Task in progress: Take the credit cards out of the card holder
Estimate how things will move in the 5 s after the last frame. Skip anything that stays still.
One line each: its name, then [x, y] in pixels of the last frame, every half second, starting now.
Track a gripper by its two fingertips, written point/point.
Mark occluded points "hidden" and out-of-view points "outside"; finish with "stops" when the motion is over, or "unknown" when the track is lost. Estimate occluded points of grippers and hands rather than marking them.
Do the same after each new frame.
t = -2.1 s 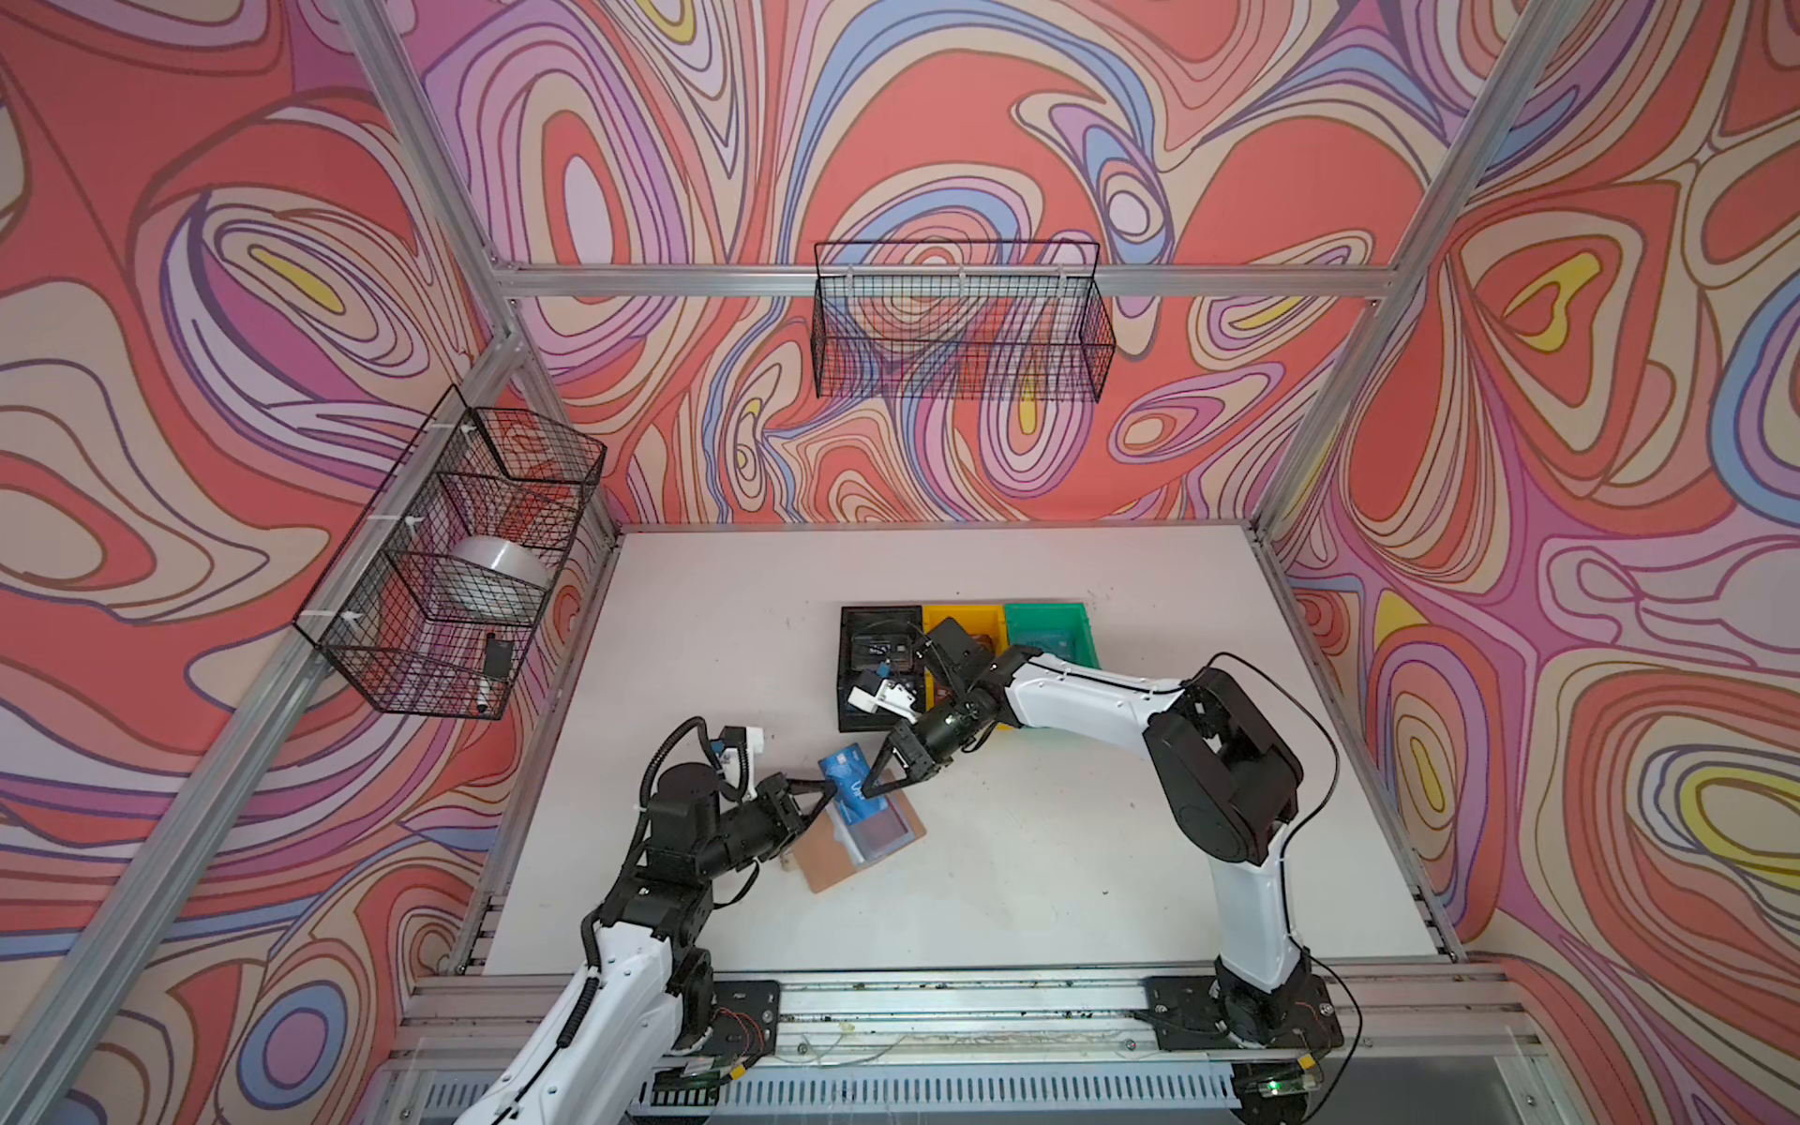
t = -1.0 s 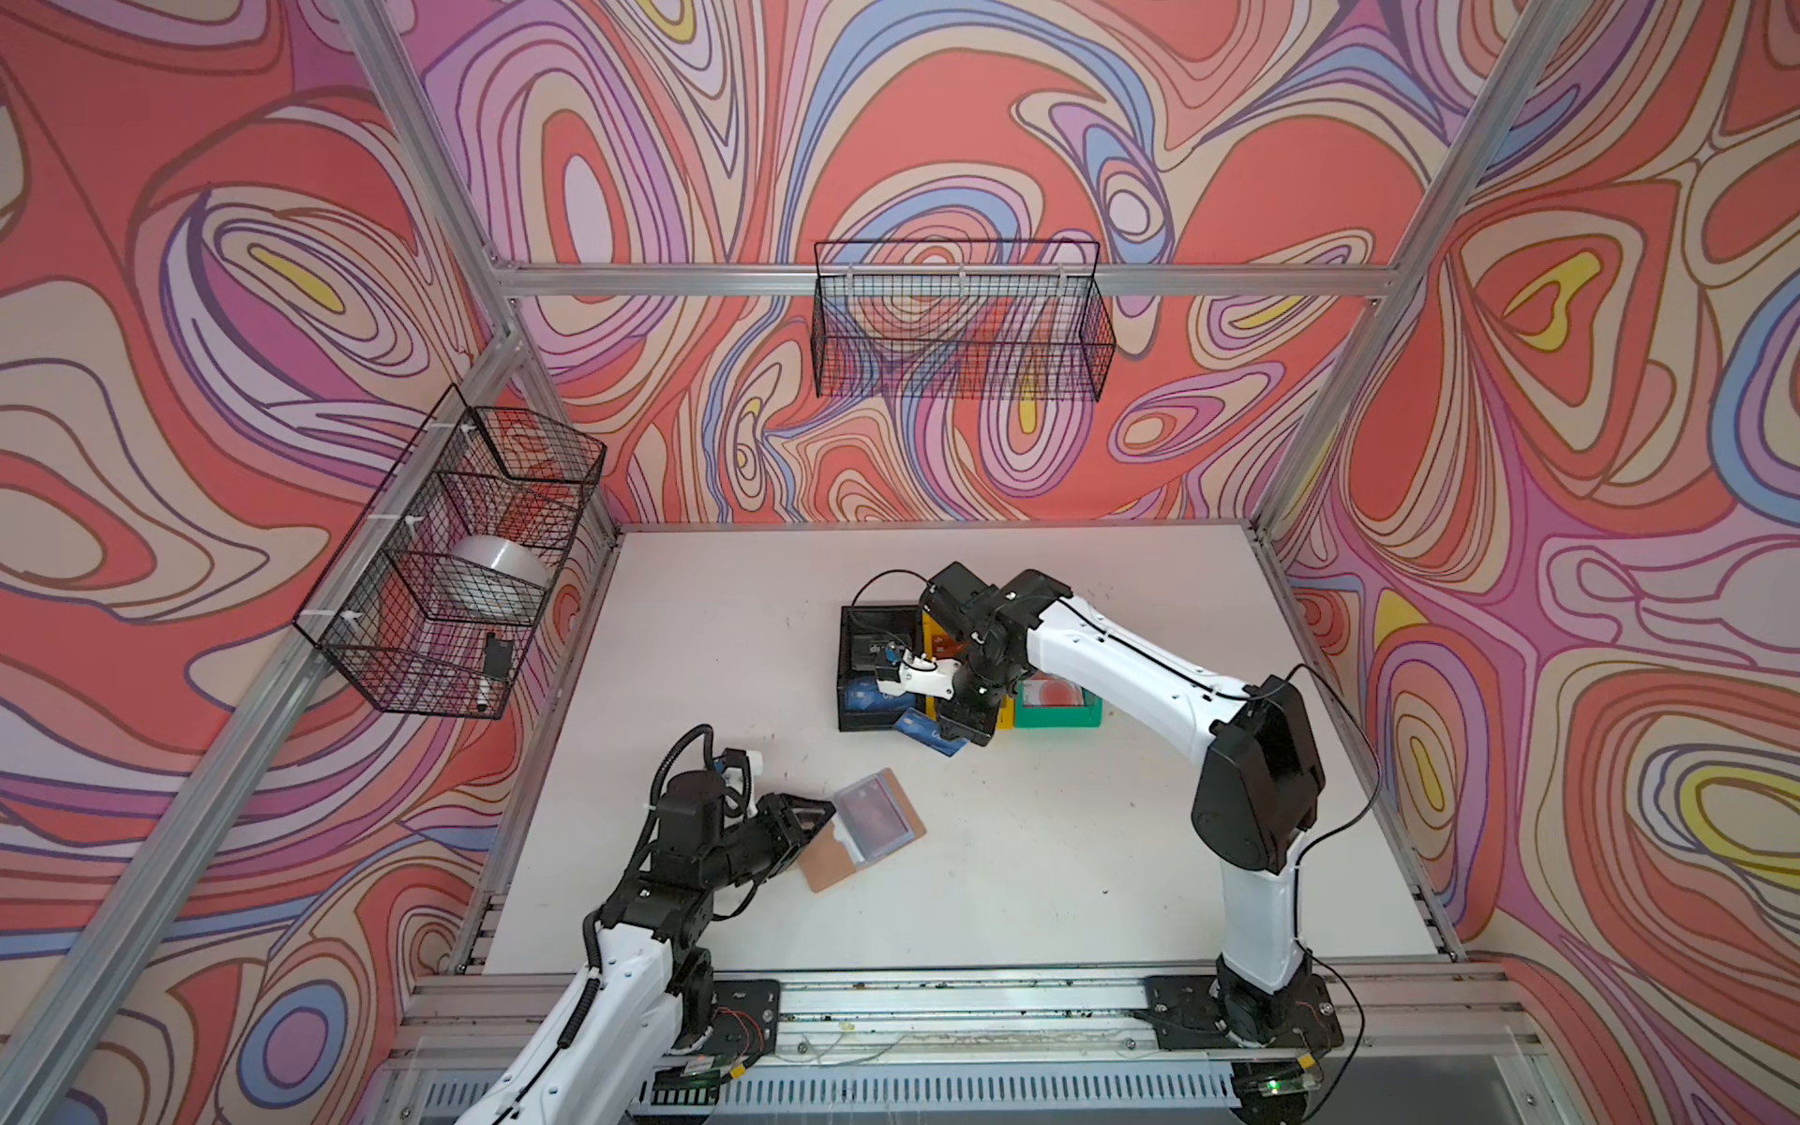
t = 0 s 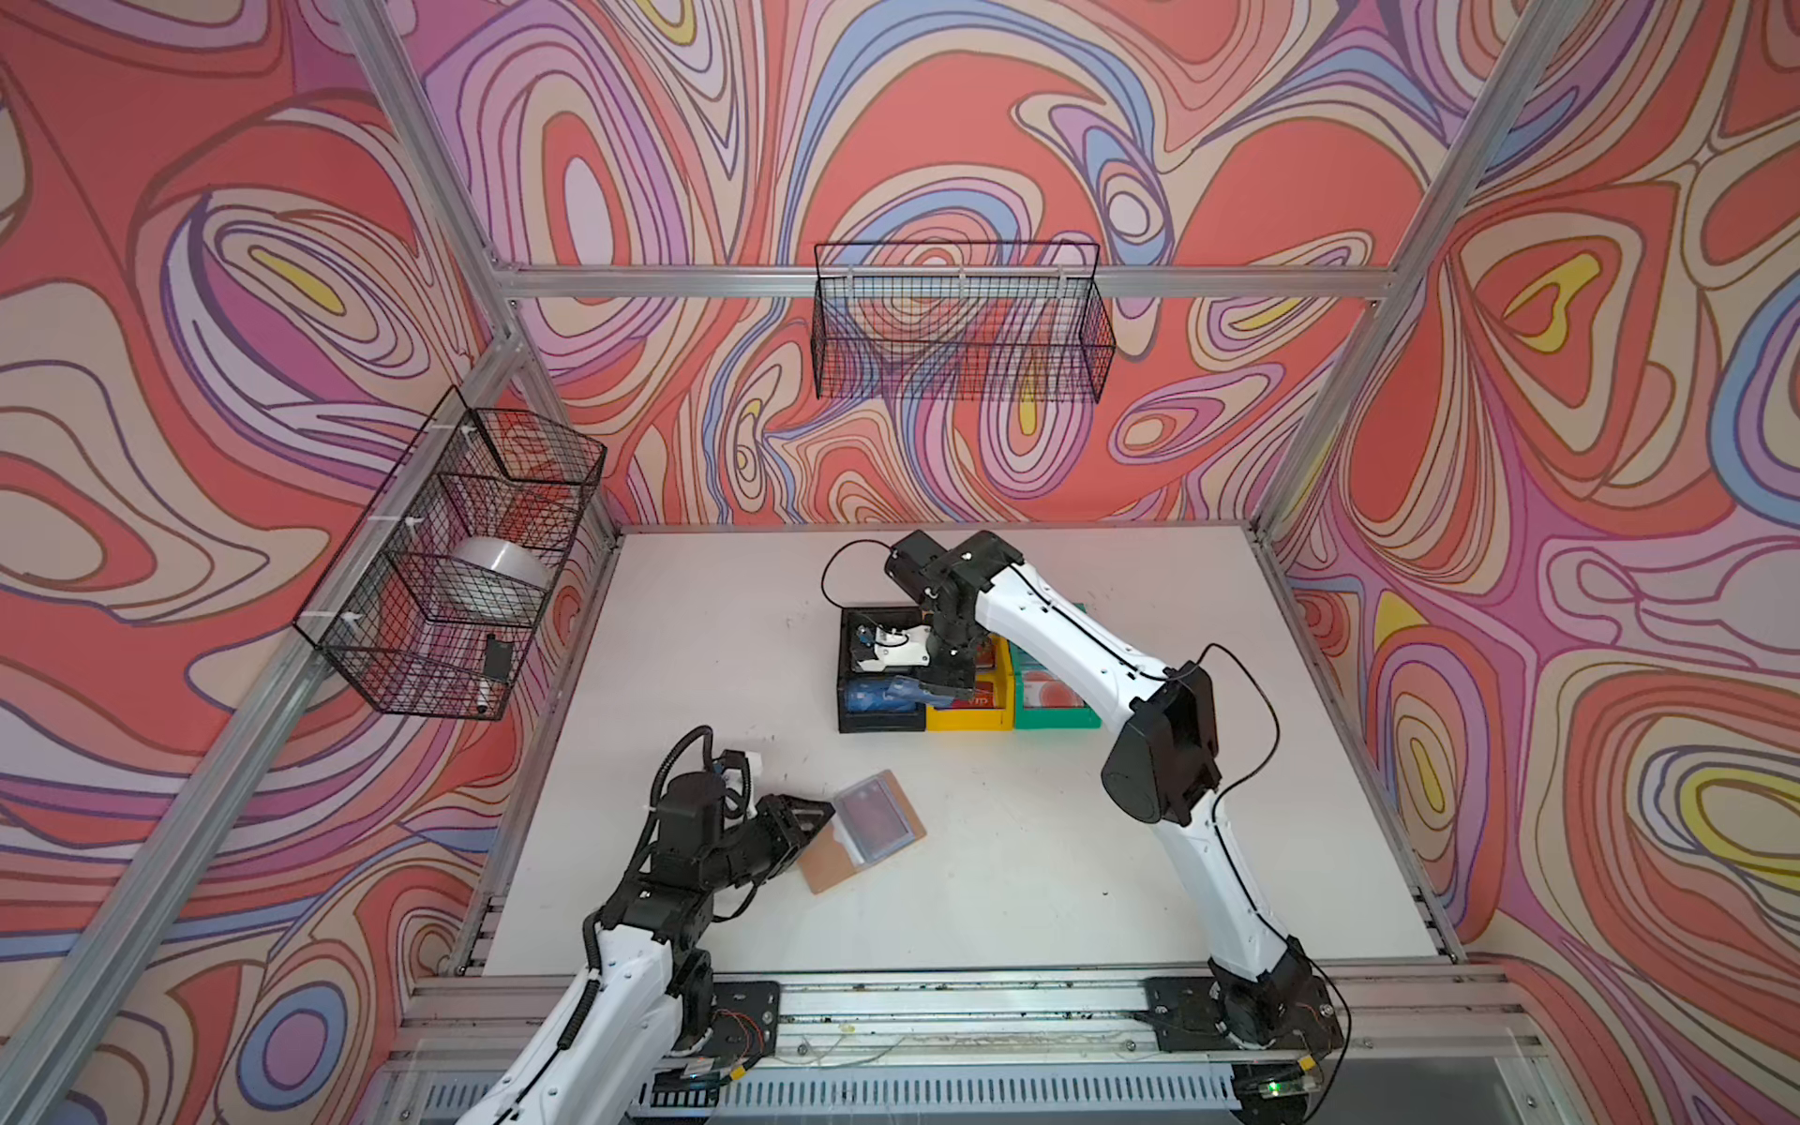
blue credit card: [925, 692] [914, 686] [894, 694] stops
robot's right gripper: [938, 690]/[938, 690] [923, 689]/[923, 688] [901, 689]/[901, 689] [900, 694]/[900, 693] [899, 697]/[899, 697] [901, 702]/[901, 702] [898, 705]/[897, 700] [890, 699]/[890, 689] [890, 686]/[890, 672] [882, 650]/[886, 630] [886, 672]/[891, 649]

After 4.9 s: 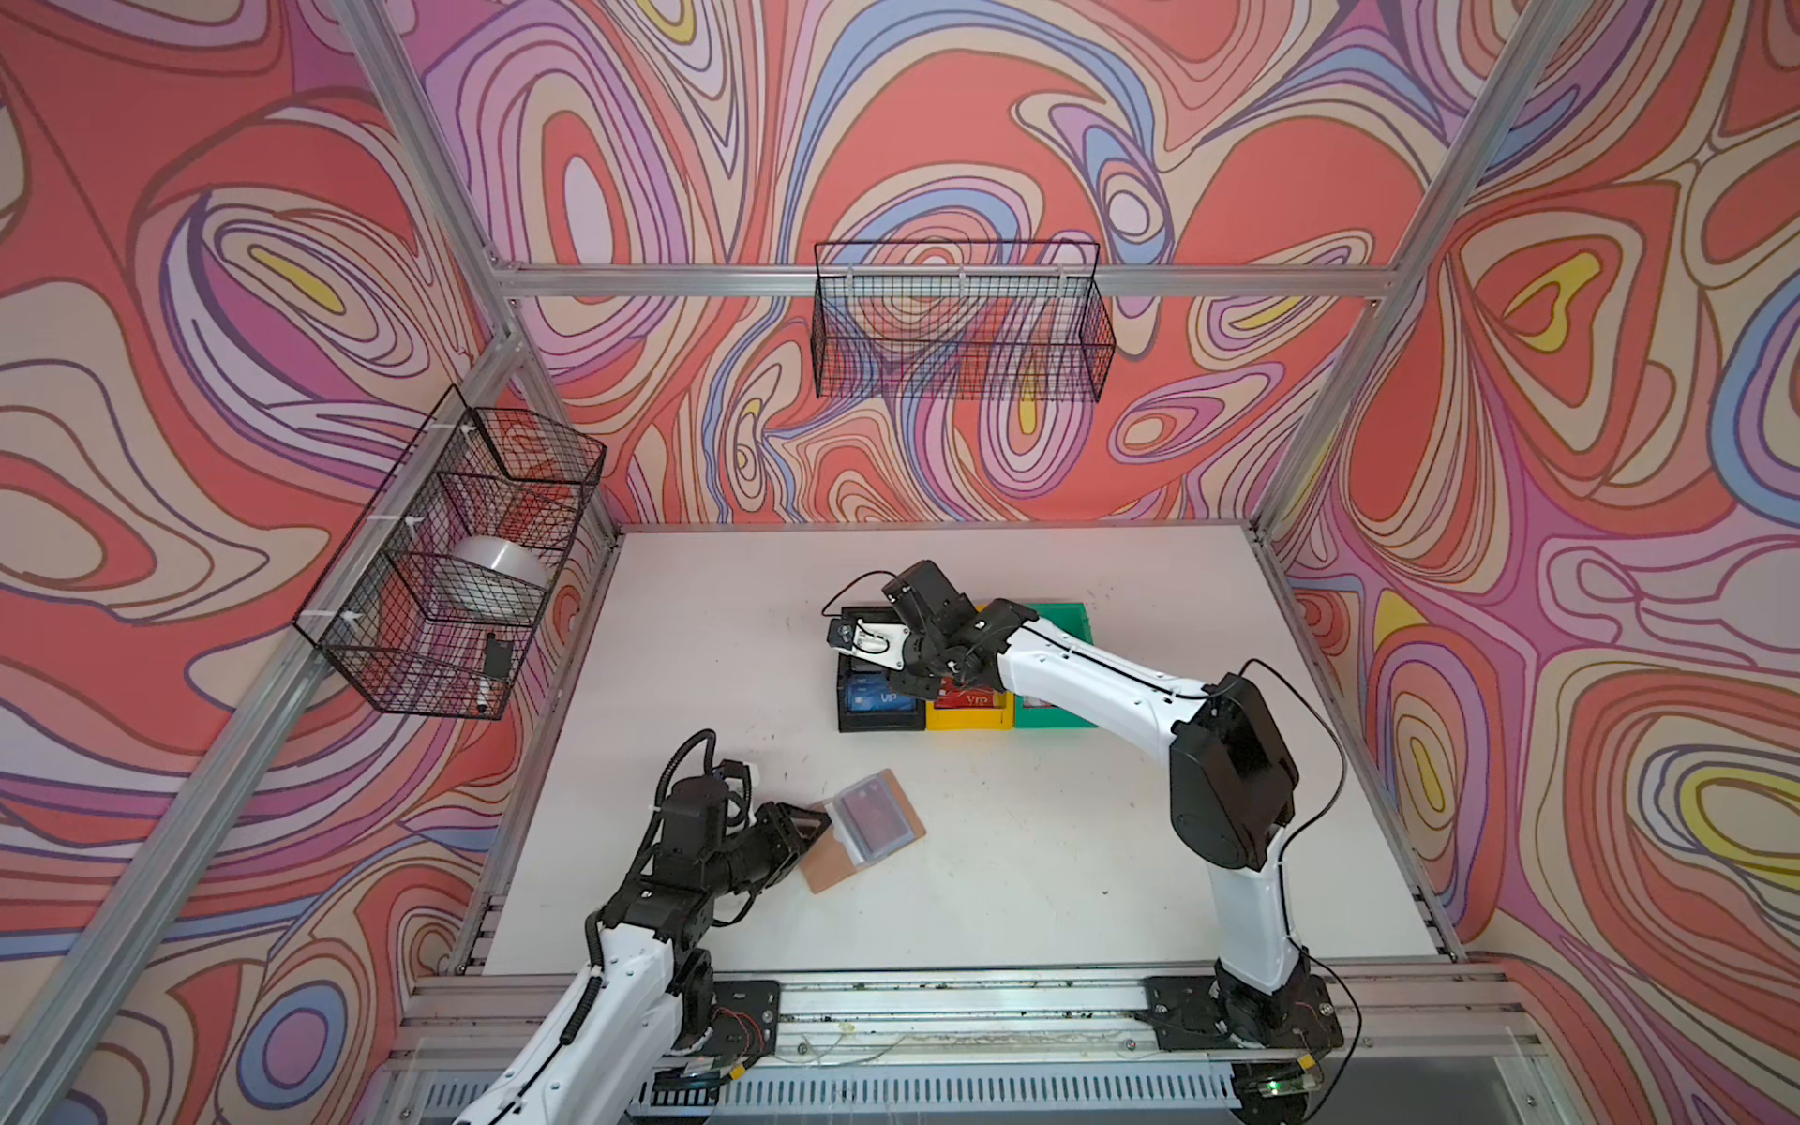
robot's right gripper: [886, 671]/[891, 648] [890, 688]/[899, 666] [898, 773]/[904, 765] [900, 804]/[902, 802] [896, 816]/[898, 814] [890, 820]/[891, 819] [875, 820]/[876, 818] [843, 831]/[843, 830] [839, 844]/[839, 843] [882, 797]/[882, 797] [891, 797]/[891, 797]

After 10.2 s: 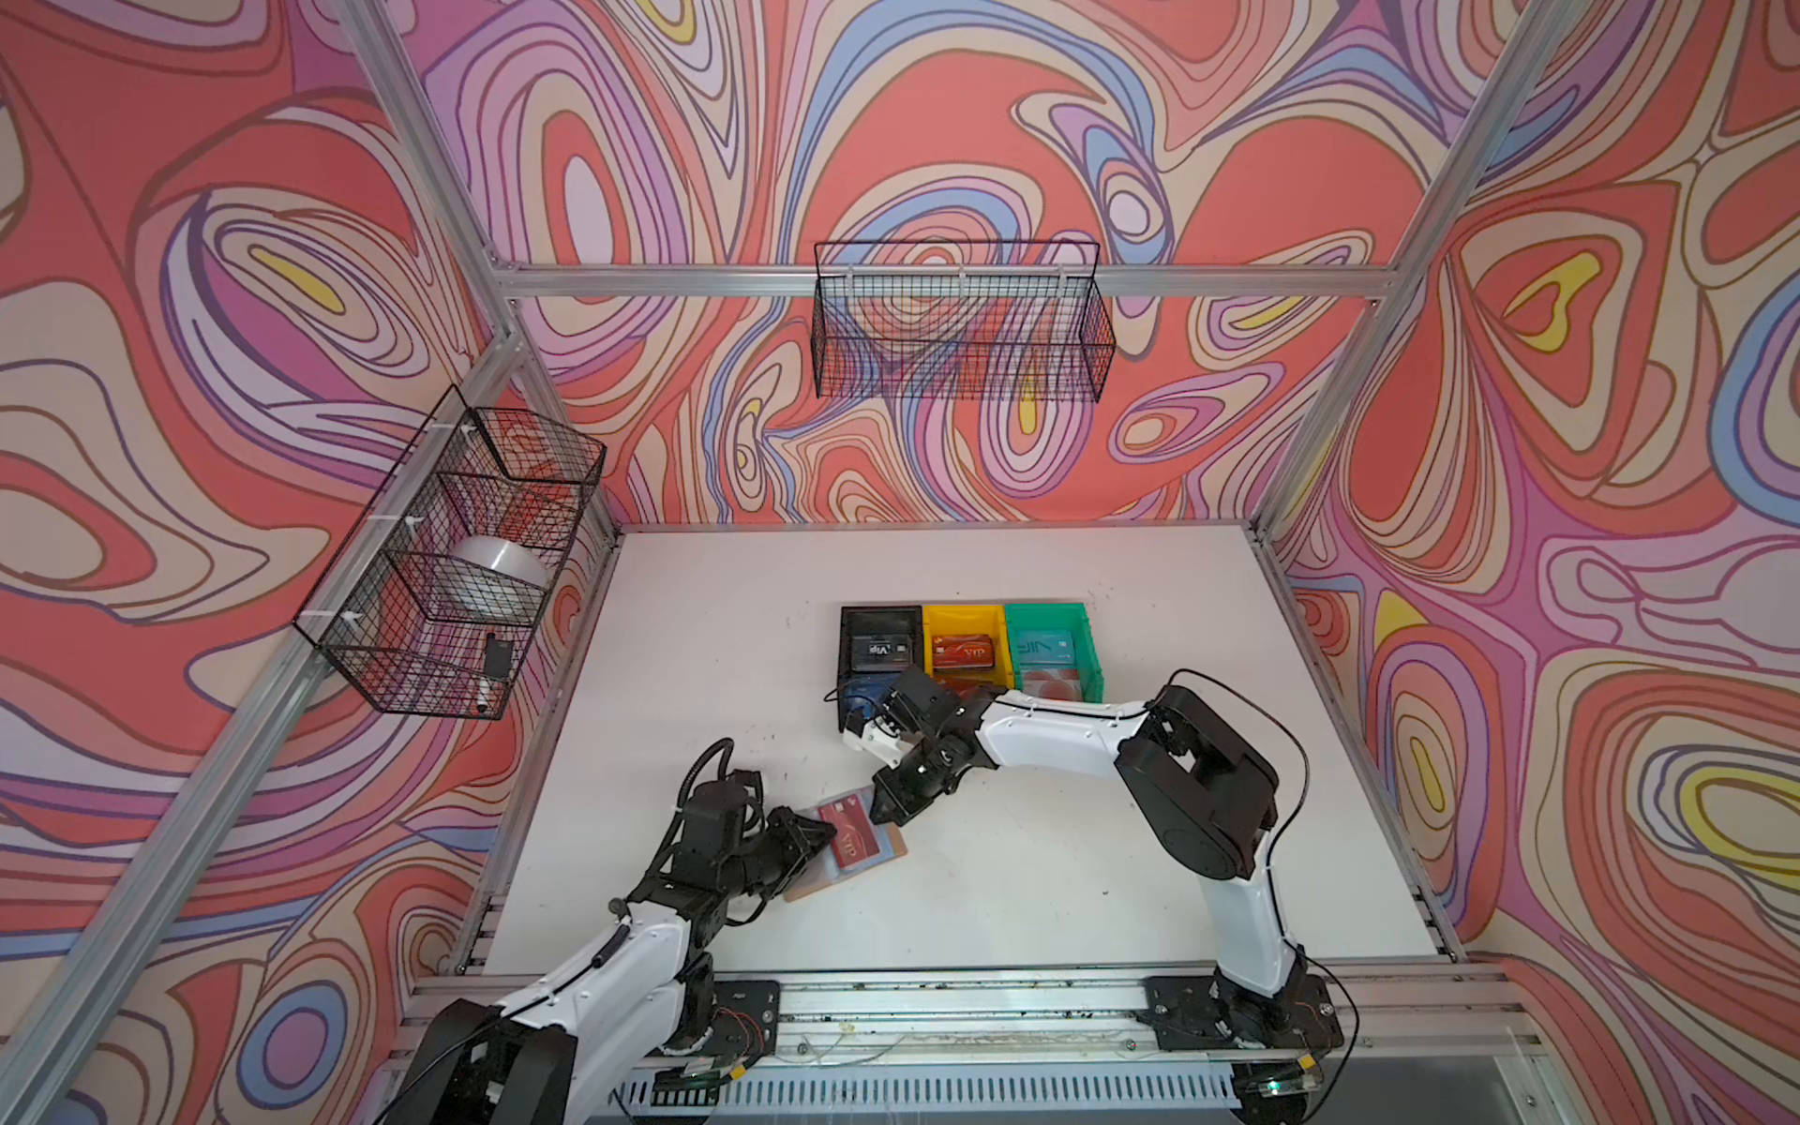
red credit card: [849, 830] [844, 832] [842, 837] [841, 840] [843, 841] [848, 834] [858, 823] [884, 807] stops
brown card holder with clear sleeves: [838, 844] [835, 847] [835, 849] [835, 851] [837, 852] [845, 845] [856, 835] [870, 823] stops
robot's left gripper: [830, 836]/[834, 831] [828, 836]/[830, 834] [827, 842]/[829, 840] [827, 846]/[829, 843] [826, 849]/[829, 846] [829, 847]/[832, 844] [834, 839]/[836, 835] [848, 821]/[850, 818] [852, 814]/[855, 810] stops
robot's right gripper: [873, 820]/[873, 820] [870, 823]/[870, 823] [868, 824]/[868, 824] [868, 825]/[868, 825] [875, 817]/[875, 817] [878, 815]/[878, 815] [898, 796]/[898, 796] [914, 786]/[915, 786] [906, 782]/[906, 782] stops

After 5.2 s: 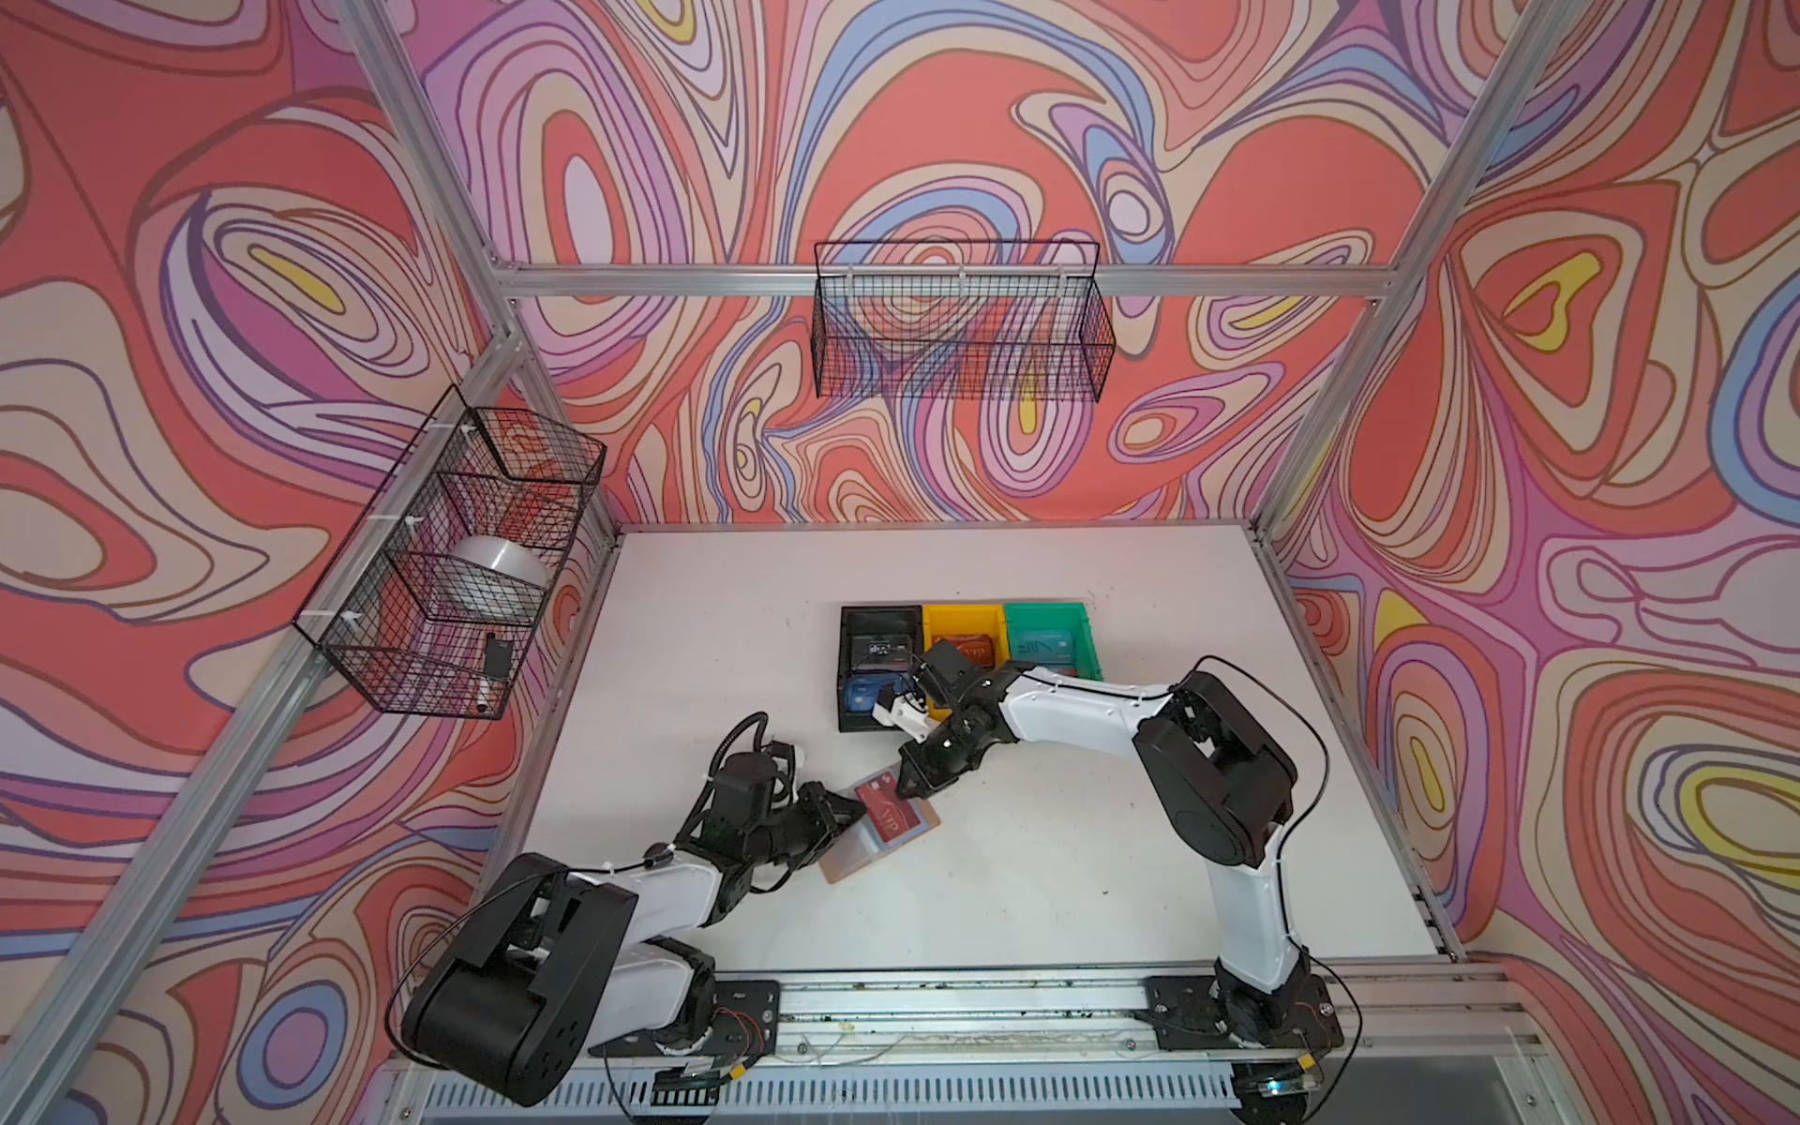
red credit card: [886, 804] [888, 804] [889, 804] [889, 804] [889, 804] [889, 804] [889, 804] [886, 810] [873, 819] [854, 830] [840, 840]
robot's left gripper: [862, 813]/[865, 809] [864, 816]/[867, 813] [867, 813]/[870, 809] [868, 811]/[872, 807] [871, 806]/[874, 802] [872, 806]/[872, 805] [871, 807]/[871, 807] [866, 816]/[866, 816] [853, 822]/[853, 822] [835, 834]/[835, 834] [824, 840]/[824, 840]

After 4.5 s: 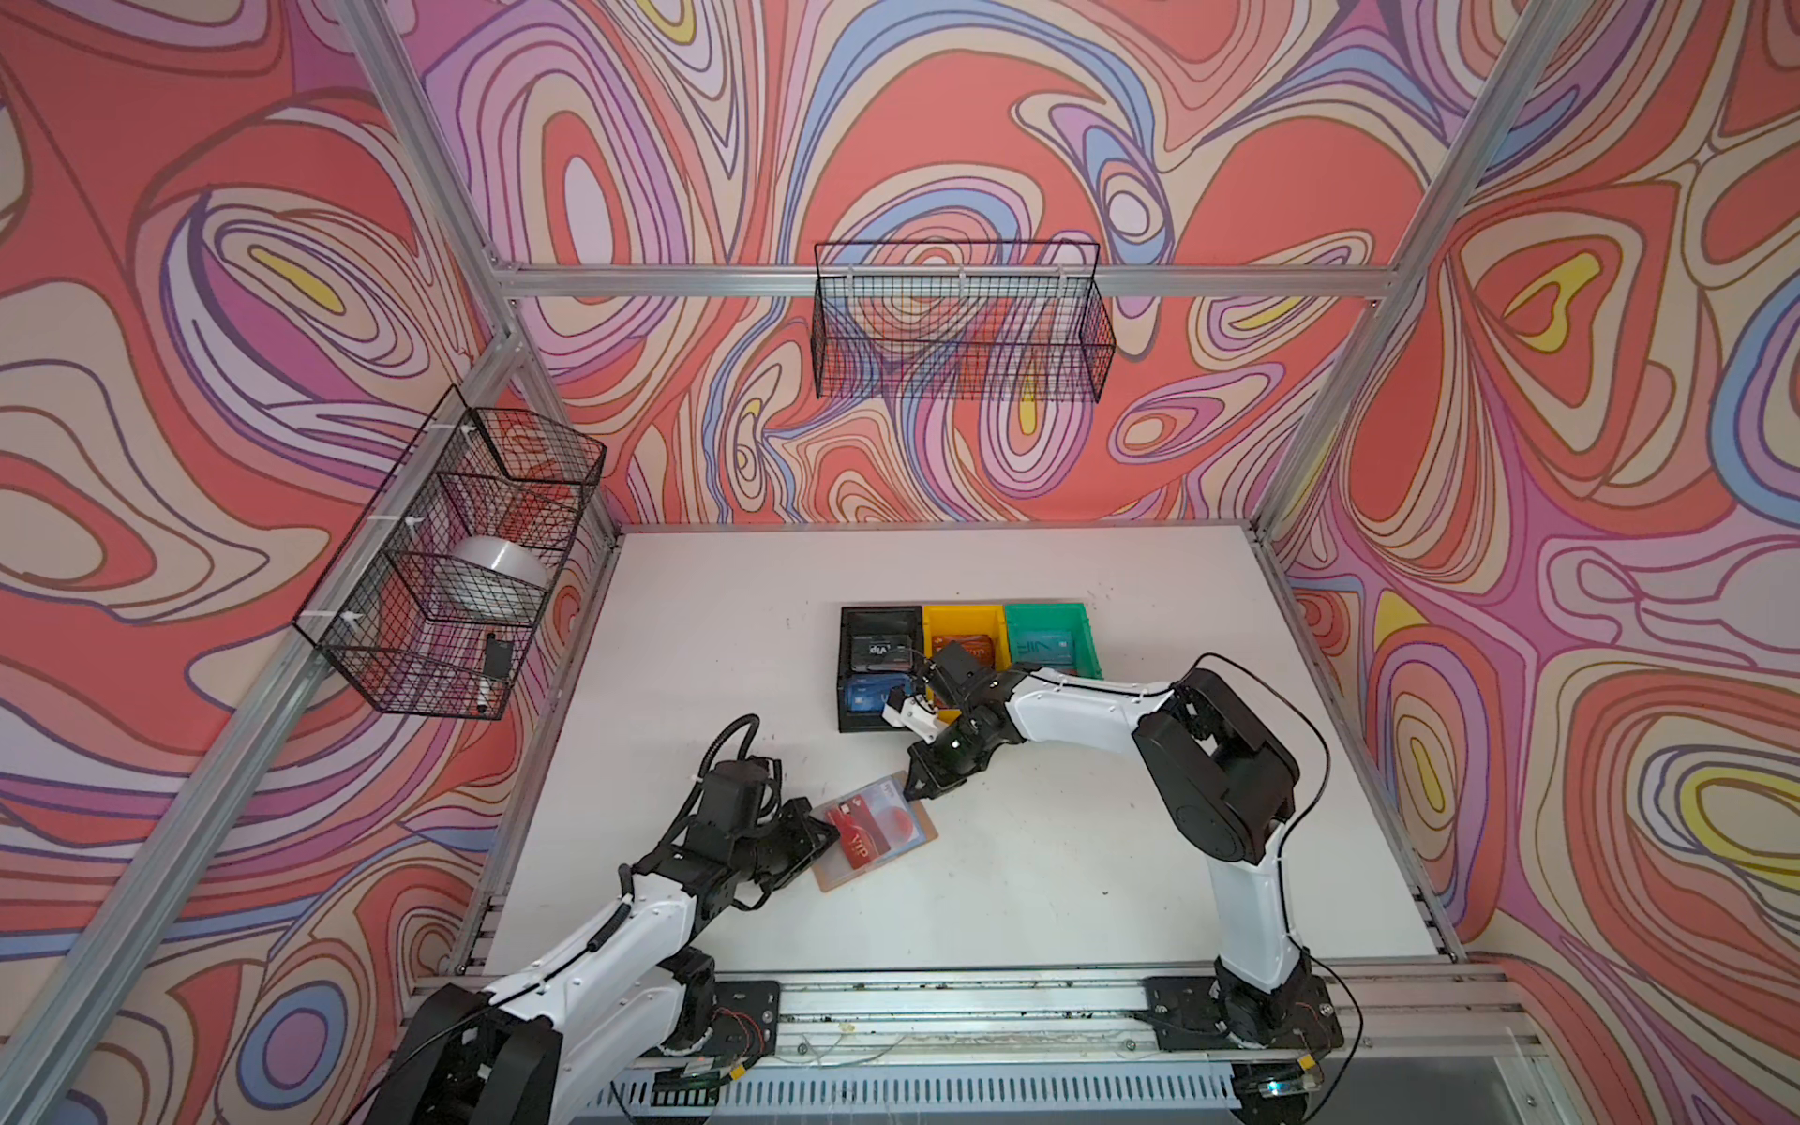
red credit card: [855, 830] [841, 841] [840, 827] [854, 812] [866, 799] [866, 801] [866, 802] [863, 801] [879, 774] [933, 715] [965, 677]
robot's left gripper: [837, 833]/[837, 833] [825, 842]/[825, 842] [820, 825]/[820, 825] [835, 809]/[835, 809] [850, 794]/[850, 794] [850, 797]/[850, 797] [849, 797]/[849, 797] [846, 810]/[846, 810] stops
robot's right gripper: [908, 796]/[909, 796] [912, 797]/[918, 794] [907, 763]/[915, 759] [883, 786]/[890, 785] [879, 794]/[887, 794] [875, 798]/[882, 798] [874, 802]/[878, 802] [872, 799]/[875, 800] [869, 788]/[869, 788] [930, 715]/[931, 715] [971, 670]/[971, 670]

